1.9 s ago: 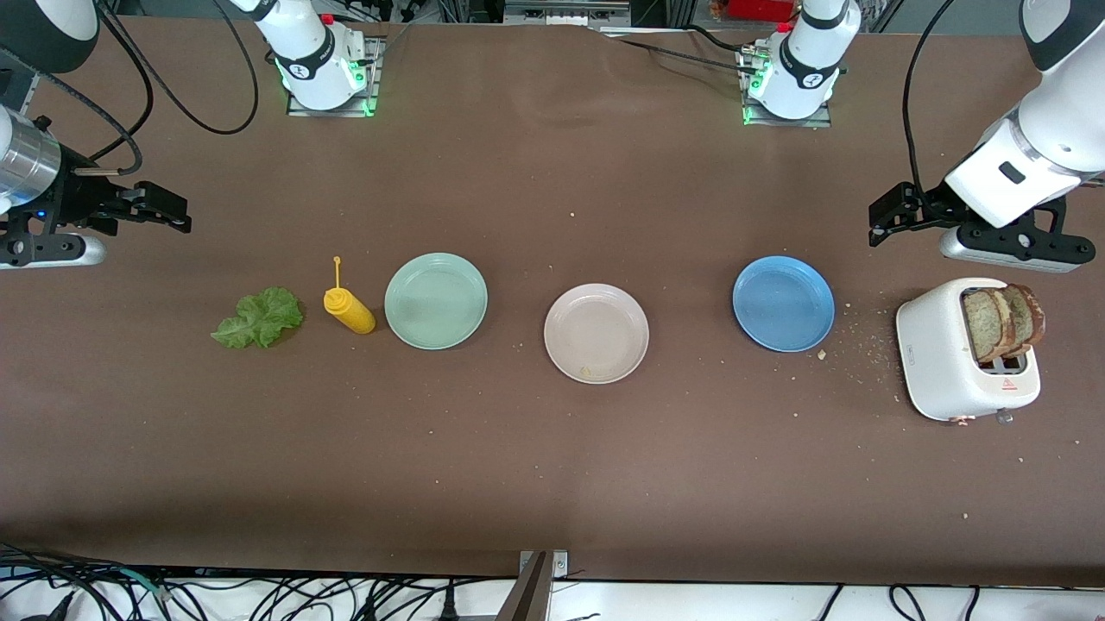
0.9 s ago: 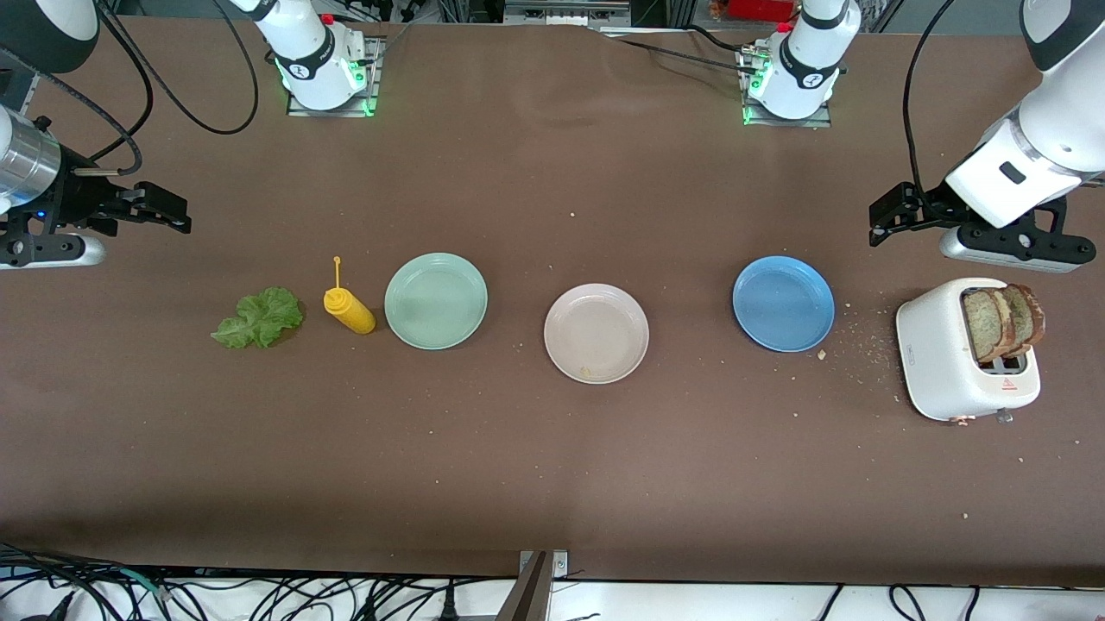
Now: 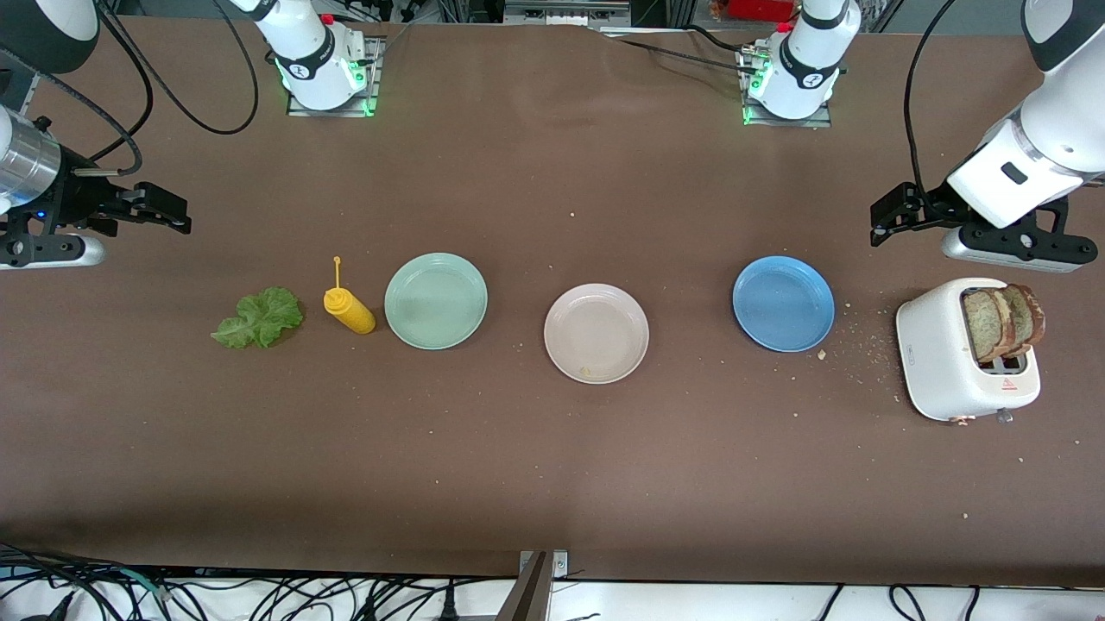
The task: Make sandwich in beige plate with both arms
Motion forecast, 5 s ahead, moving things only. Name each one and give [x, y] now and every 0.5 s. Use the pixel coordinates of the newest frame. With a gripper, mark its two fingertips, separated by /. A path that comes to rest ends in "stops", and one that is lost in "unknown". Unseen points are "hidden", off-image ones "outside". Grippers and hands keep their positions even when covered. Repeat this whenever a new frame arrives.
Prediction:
robot's left gripper: [875, 239]/[944, 249] [876, 239]/[944, 249] [878, 240]/[947, 250] [880, 241]/[949, 250] [880, 241]/[949, 250] [880, 241]/[949, 250] [881, 241]/[949, 250] [881, 241]/[950, 250] [891, 244]/[959, 252] [936, 265]/[1002, 265] [985, 317]/[1051, 318]

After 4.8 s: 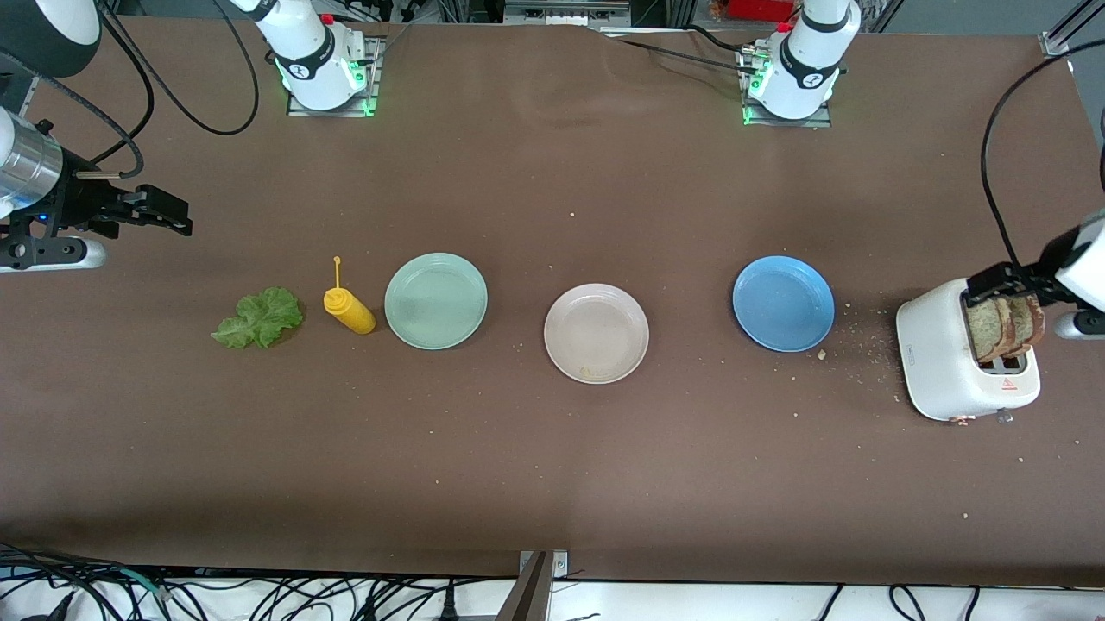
bread slice: [986, 326] [986, 326] [986, 326] [991, 323] [996, 320] [973, 318] [860, 319] [746, 321] [639, 322] [600, 320] [593, 324]
robot's left gripper: [969, 299]/[1036, 298] [984, 340]/[1046, 341] [972, 331]/[1015, 333] [995, 325]/[1004, 325] [1030, 314]/[1036, 314] [1003, 311]/[1010, 312] [880, 311]/[886, 313] [747, 310]/[751, 311] [651, 328]/[653, 329] [608, 322]/[610, 322] [607, 332]/[610, 333]

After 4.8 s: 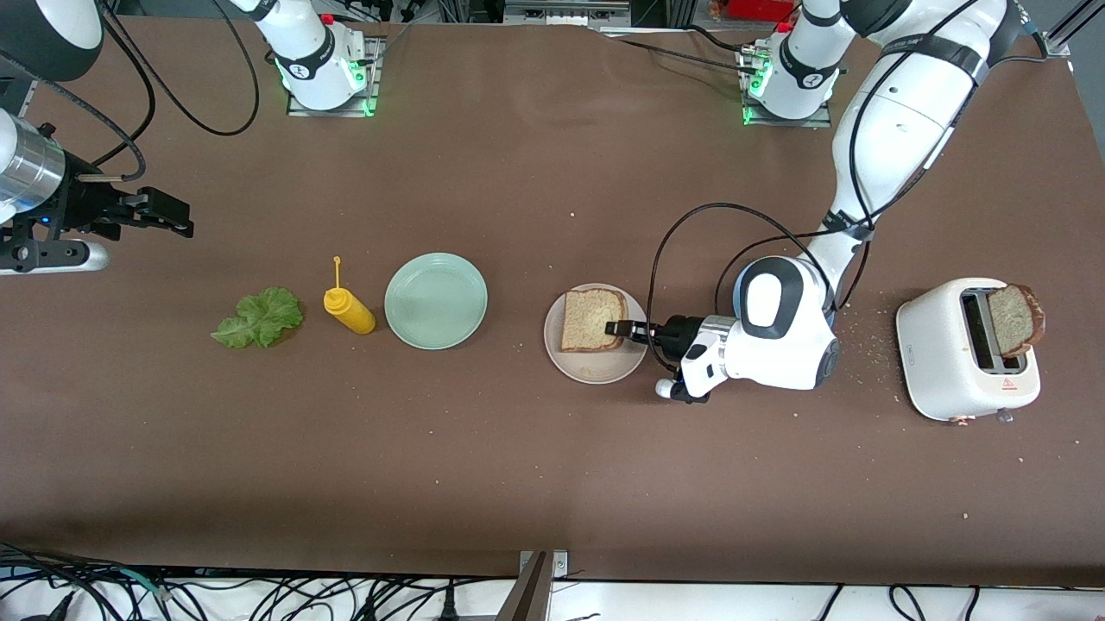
robot's left gripper: [607, 327]/[609, 328] [605, 334]/[613, 337] [602, 337]/[629, 346] [625, 342]/[658, 361] [663, 345]/[704, 370] [745, 323]/[801, 346] [809, 285]/[874, 305] [854, 277]/[925, 293] [885, 242]/[957, 252] [893, 220]/[966, 229] [893, 224]/[964, 232]
robot's right gripper: [120, 233]/[187, 231] [121, 234]/[188, 232] [121, 234]/[188, 232] [123, 236]/[189, 234] [136, 244]/[201, 233] [164, 267]/[214, 234] [194, 297]/[218, 251] [242, 309]/[246, 259] [277, 317]/[272, 268] [312, 326]/[305, 279] [327, 338]/[319, 292]

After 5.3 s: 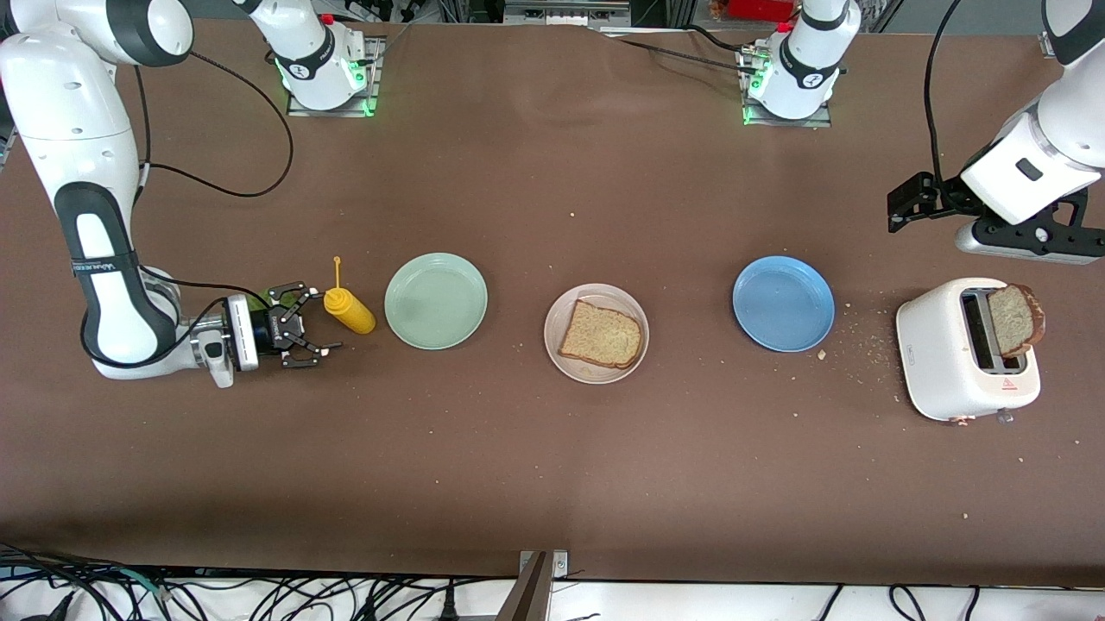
yellow mustard bottle: [349, 309] [352, 310] [354, 314] [353, 315] [341, 318] [343, 316] [396, 293] [436, 266] [491, 253] [519, 260] [527, 281]
robot's right gripper: [341, 341]/[333, 295] [355, 341]/[347, 296] [359, 336]/[352, 300] [362, 320]/[360, 310] [343, 321]/[342, 317] [338, 319]/[338, 317] [385, 290]/[386, 288] [439, 270]/[440, 268] [489, 259]/[489, 257] [518, 268]/[517, 267] [528, 288]/[528, 286]

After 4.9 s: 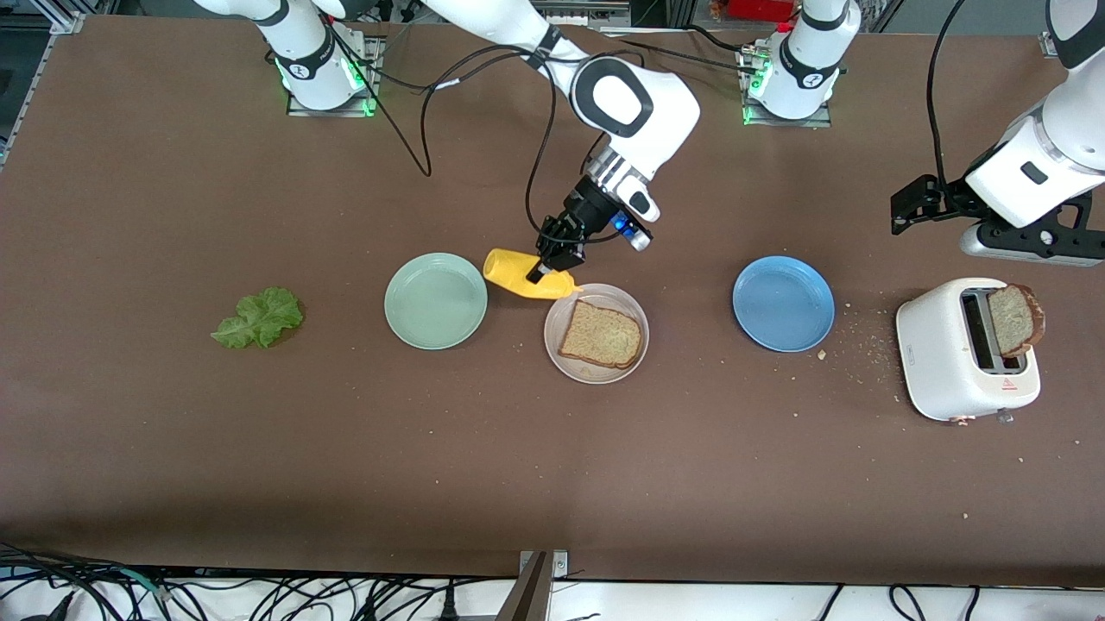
yellow mustard bottle: [528, 274] [528, 301] [535, 302] [532, 300] [516, 302] [482, 299] [408, 296] [357, 305] [349, 312] [343, 310] [349, 317]
robot's right gripper: [529, 281]/[528, 279] [524, 315]/[523, 314] [534, 308]/[534, 307] [532, 304]/[532, 303] [513, 300]/[515, 298] [489, 297]/[490, 295] [414, 294]/[414, 292] [357, 307]/[356, 305] [355, 312]/[355, 310] [348, 312]/[347, 310] [354, 319]/[353, 317]

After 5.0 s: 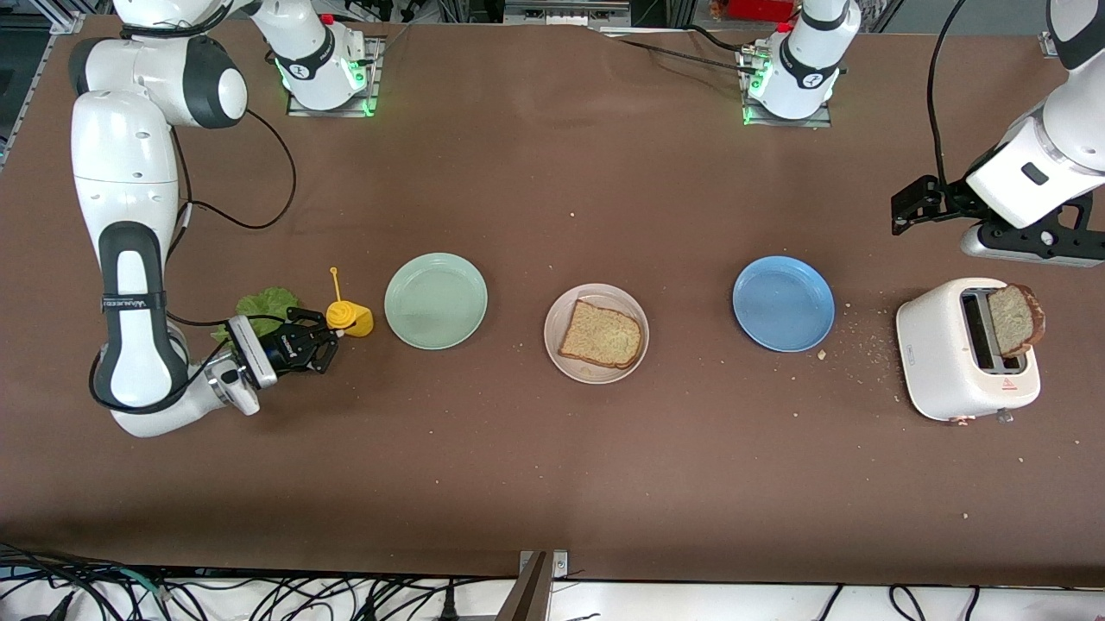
robot's right gripper: [354, 319]/[353, 317] [357, 322]/[356, 320] [359, 332]/[349, 312] [335, 347]/[314, 304] [281, 347]/[264, 299] [201, 333]/[204, 281] [166, 339]/[209, 309] [173, 345]/[231, 335] [176, 365]/[233, 358] [213, 334]/[264, 331] [235, 323]/[281, 322]

